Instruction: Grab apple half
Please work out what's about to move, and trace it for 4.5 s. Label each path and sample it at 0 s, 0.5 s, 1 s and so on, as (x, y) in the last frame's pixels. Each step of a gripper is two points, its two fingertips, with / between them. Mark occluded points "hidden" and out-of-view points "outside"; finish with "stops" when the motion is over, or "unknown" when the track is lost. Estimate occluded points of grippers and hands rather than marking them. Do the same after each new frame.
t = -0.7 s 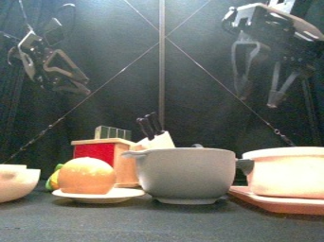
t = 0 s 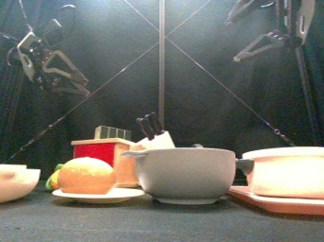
robot's right gripper: (235, 17)/(241, 52) outside/(314, 77) outside outside outside outside outside outside outside outside

